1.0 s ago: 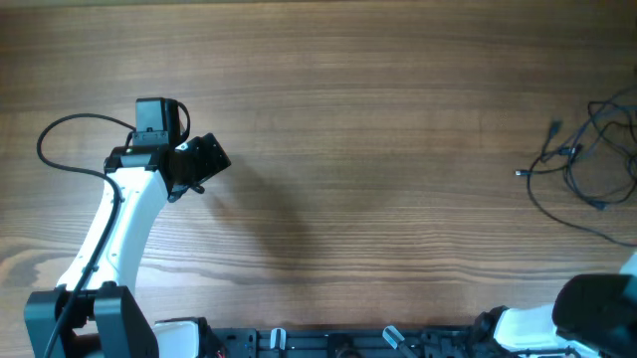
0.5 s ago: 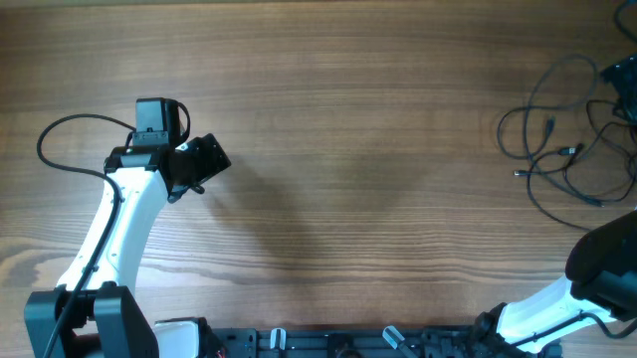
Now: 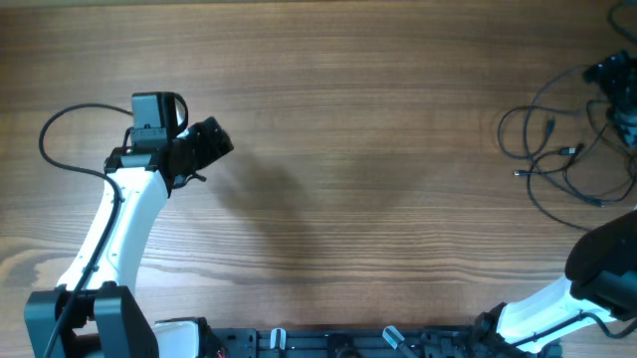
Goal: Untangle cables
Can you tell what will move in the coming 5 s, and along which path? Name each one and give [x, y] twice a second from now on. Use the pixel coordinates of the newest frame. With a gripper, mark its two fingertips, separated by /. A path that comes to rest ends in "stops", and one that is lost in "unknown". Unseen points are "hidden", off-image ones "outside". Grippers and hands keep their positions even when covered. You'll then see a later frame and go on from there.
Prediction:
robot's left gripper: [195, 158]/[229, 137] [236, 159]/[280, 149] [206, 209]/[253, 195] [206, 217]/[253, 203] [195, 211]/[243, 198] [197, 215]/[244, 201] [198, 217]/[245, 202] [200, 220]/[247, 205] stops
robot's right gripper: [585, 77]/[613, 121] [428, 79]/[474, 92] [419, 114]/[469, 121] [440, 132]/[489, 137] [460, 161]/[517, 161] [448, 160]/[500, 162] [458, 163]/[513, 163] [483, 150]/[552, 138] [462, 178]/[527, 161] [449, 181]/[509, 168] [439, 190]/[493, 178]

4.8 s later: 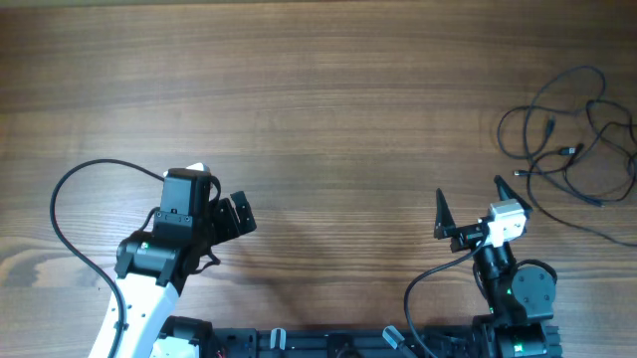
robot's left gripper: [201, 222]/[248, 207] [201, 222]/[248, 207] [201, 222]/[248, 207] [200, 224]/[246, 209] [177, 192]/[221, 185] [181, 187]/[233, 193] [184, 186]/[237, 195] [191, 186]/[243, 197] stops

